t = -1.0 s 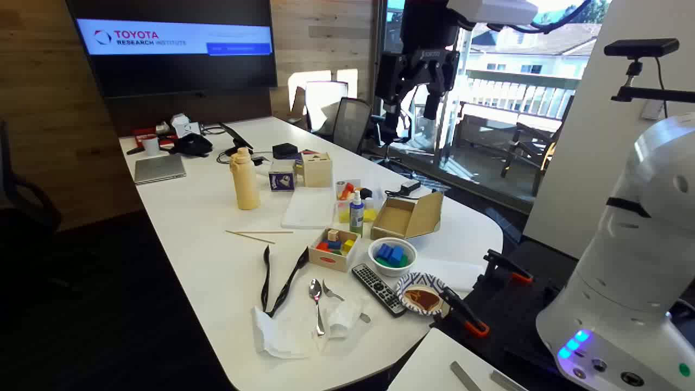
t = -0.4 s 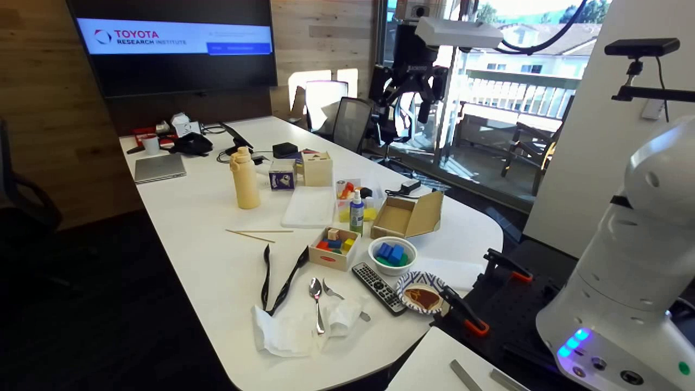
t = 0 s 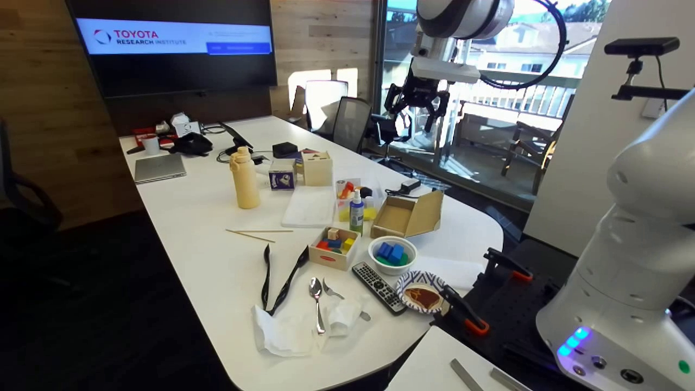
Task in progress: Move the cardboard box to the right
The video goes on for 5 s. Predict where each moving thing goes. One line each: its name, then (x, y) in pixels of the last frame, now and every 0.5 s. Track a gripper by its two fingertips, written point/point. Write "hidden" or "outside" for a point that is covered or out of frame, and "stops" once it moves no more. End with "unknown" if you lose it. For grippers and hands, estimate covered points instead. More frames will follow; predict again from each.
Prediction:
open brown cardboard box: (407, 217) (407, 217) (407, 217) (407, 217) (407, 217) (411, 219) (429, 215) (434, 220) (451, 232) (453, 233) (444, 228)
gripper: (424, 131)/(393, 128) (437, 159)/(409, 156) (441, 182)/(415, 179) (446, 203)/(422, 199) (456, 218)/(435, 213) (449, 218)/(443, 217) (467, 218)/(466, 218) (474, 220)/(473, 220) (487, 219)/(486, 219) (490, 215)/(488, 215) (478, 211)/(477, 211)

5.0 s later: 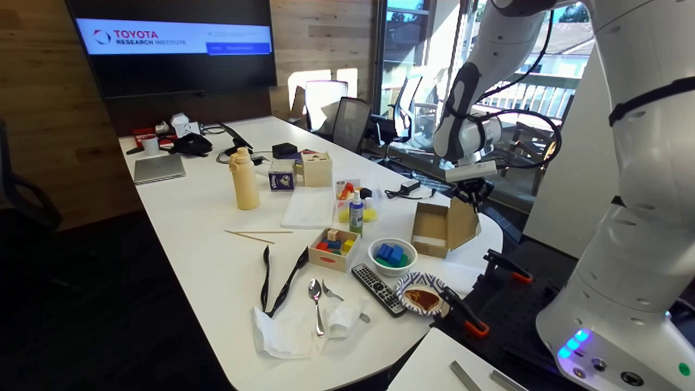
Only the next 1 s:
gripper: (478, 211)/(477, 211) (476, 210)/(475, 210) (476, 205)/(462, 206)

